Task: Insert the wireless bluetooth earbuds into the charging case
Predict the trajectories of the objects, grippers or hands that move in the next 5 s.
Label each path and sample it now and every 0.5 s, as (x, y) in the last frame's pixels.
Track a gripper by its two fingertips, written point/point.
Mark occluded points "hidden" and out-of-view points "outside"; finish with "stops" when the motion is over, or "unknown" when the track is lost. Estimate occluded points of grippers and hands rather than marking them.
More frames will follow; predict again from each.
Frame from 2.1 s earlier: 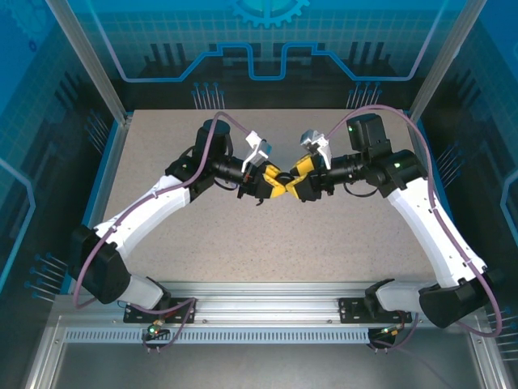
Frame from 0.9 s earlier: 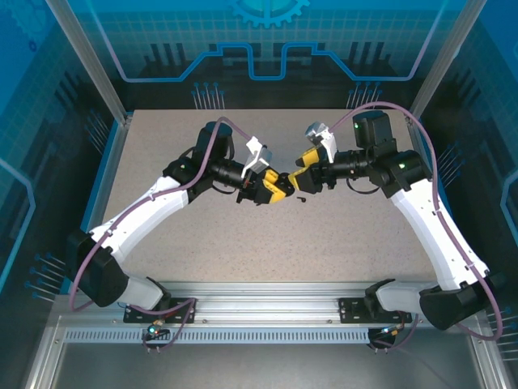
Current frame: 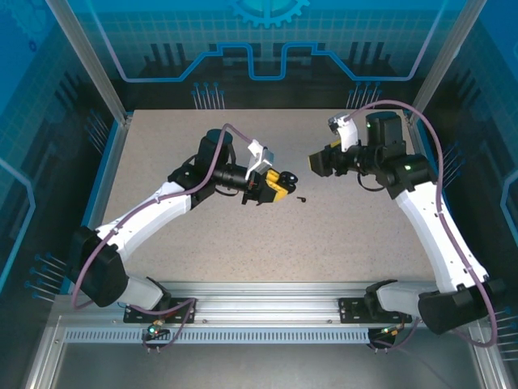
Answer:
black charging case: (287, 182) (286, 183) (282, 179) (282, 178) (281, 177) stops
robot's left gripper: (287, 188)/(287, 193) (286, 189)/(286, 194) (283, 185)/(283, 190) (282, 184)/(283, 189) (281, 184)/(282, 188) stops
robot's right gripper: (310, 158)/(326, 150) (306, 179)/(321, 178) (302, 195)/(314, 196) (299, 205)/(309, 205) (301, 203)/(307, 203) (296, 199)/(302, 197) (291, 195)/(300, 192) (290, 197)/(294, 196) (296, 203)/(300, 202) (298, 197)/(302, 196) (299, 194)/(303, 192)

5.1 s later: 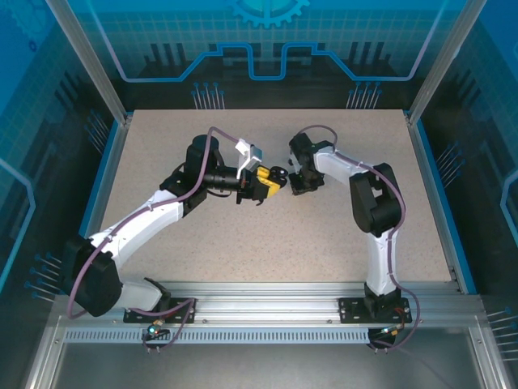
black charging case: (278, 176) (277, 176) (277, 176) (277, 176) (277, 176) (276, 176) (276, 175) (275, 173) (273, 169) (270, 164) (270, 160)
robot's left gripper: (278, 182)/(278, 187) (278, 181)/(278, 186) (278, 181)/(278, 186) (278, 181)/(278, 186) (278, 181)/(278, 186) (277, 181)/(277, 186) (276, 181)/(277, 186) (276, 180)/(277, 185) (271, 173)/(273, 177) (268, 170)/(271, 172) (271, 165)/(274, 167)
robot's right gripper: (298, 193)/(304, 191) (293, 187)/(305, 187) (291, 189)/(301, 190) (293, 191)/(301, 191) (293, 191)/(301, 190) (293, 190)/(301, 190) (293, 189)/(300, 189) (296, 189)/(299, 189) (301, 176)/(304, 177) (297, 155)/(300, 156) (291, 143)/(294, 143)

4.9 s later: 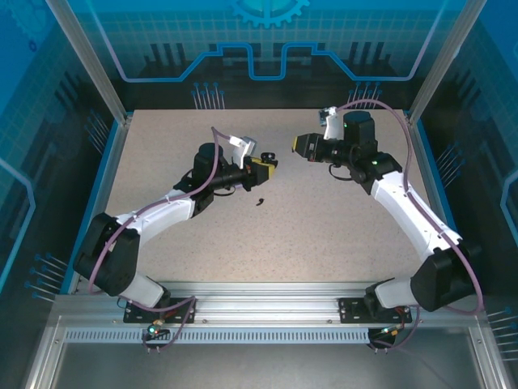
robot's right gripper: (294, 143)/(297, 144) (282, 144)/(284, 144) (276, 147)/(278, 146) (276, 149)/(278, 148) (275, 150)/(278, 149) (274, 150)/(277, 149) (274, 151)/(277, 150) (276, 153)/(278, 152) (276, 153)/(279, 152) (279, 153)/(282, 151) (280, 156)/(283, 154)

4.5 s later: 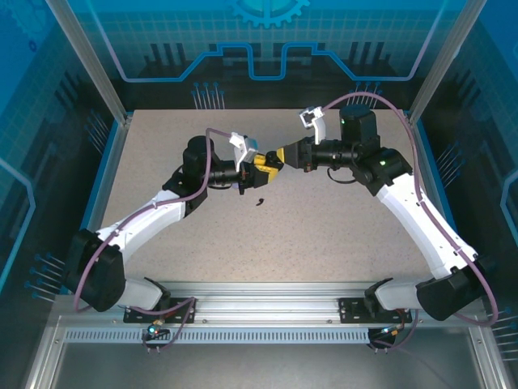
black charging case: (274, 160) (273, 160) (273, 160) (273, 160) (273, 162) (273, 162) (273, 161) (276, 161) (278, 164) (280, 166) (282, 167)
robot's left gripper: (275, 166)/(277, 171) (275, 165)/(276, 170) (274, 165)/(276, 170) (275, 165)/(276, 171) (275, 167)/(276, 172) (275, 168)/(276, 173) (276, 166)/(278, 171) (280, 168)/(280, 173) (281, 171)/(281, 176) (284, 174)/(284, 179) (286, 176)/(286, 181)
robot's right gripper: (279, 153)/(282, 151) (280, 156)/(283, 154) (279, 156)/(282, 155) (277, 158)/(280, 157) (275, 160)/(278, 158) (270, 164)/(278, 159) (271, 164)/(281, 157) (267, 167)/(277, 158) (267, 172)/(277, 160) (263, 176)/(273, 162) (263, 172)/(273, 158)

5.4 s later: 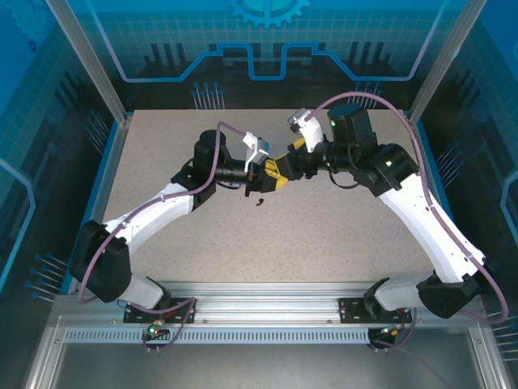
black charging case: (285, 167) (284, 161) (283, 161) (283, 162) (281, 161) (268, 159) (245, 160) (241, 164) stops
black earbud: hidden (287, 165) (286, 165) hidden hidden (272, 162) (249, 164) (245, 168) stops
robot's left gripper: (287, 175)/(287, 180) (285, 167)/(286, 172) (285, 167)/(286, 172) (285, 169)/(285, 174) (285, 169)/(286, 174) (269, 161)/(271, 165) (247, 166)/(249, 170) (243, 169)/(245, 173) stops
robot's right gripper: (276, 161)/(290, 149) (293, 163)/(301, 158) (291, 164)/(298, 160) (290, 163)/(300, 156) (285, 166)/(296, 159) (303, 159)/(319, 153) (289, 186)/(303, 185) (258, 200)/(269, 199) (257, 200)/(266, 199) (262, 201)/(268, 200) (269, 202)/(275, 199)

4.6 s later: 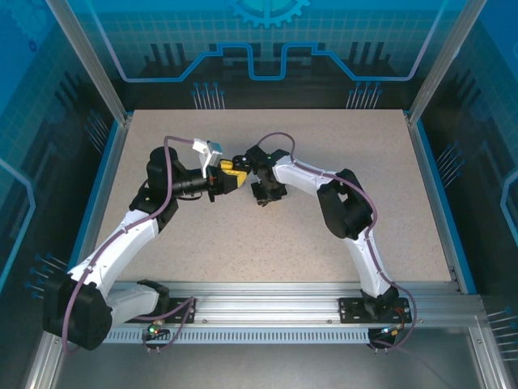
black charging case: (241, 164) (241, 164) (242, 164) (250, 170) (254, 172) stops
black earbud: (245, 168) (245, 168) (246, 168) (254, 174) (257, 175) stops
black earbud: (265, 203) (268, 203) (273, 203) (287, 196) (291, 196) (290, 203) (290, 203) (290, 203) (289, 203) (292, 202) (294, 201)
robot's left gripper: (243, 170)/(245, 174) (243, 170)/(245, 174) (244, 170)/(246, 174) (251, 174)/(252, 178) (256, 178)/(258, 181) stops
robot's right gripper: (264, 202)/(270, 200) (269, 202)/(275, 199) (271, 202)/(275, 200) (289, 192)/(292, 191) (290, 189)/(293, 188) (286, 201)/(292, 198) (286, 202)/(295, 200) (284, 203)/(292, 203) (285, 203)/(292, 203) (287, 203)/(290, 203) (292, 201)/(295, 201)

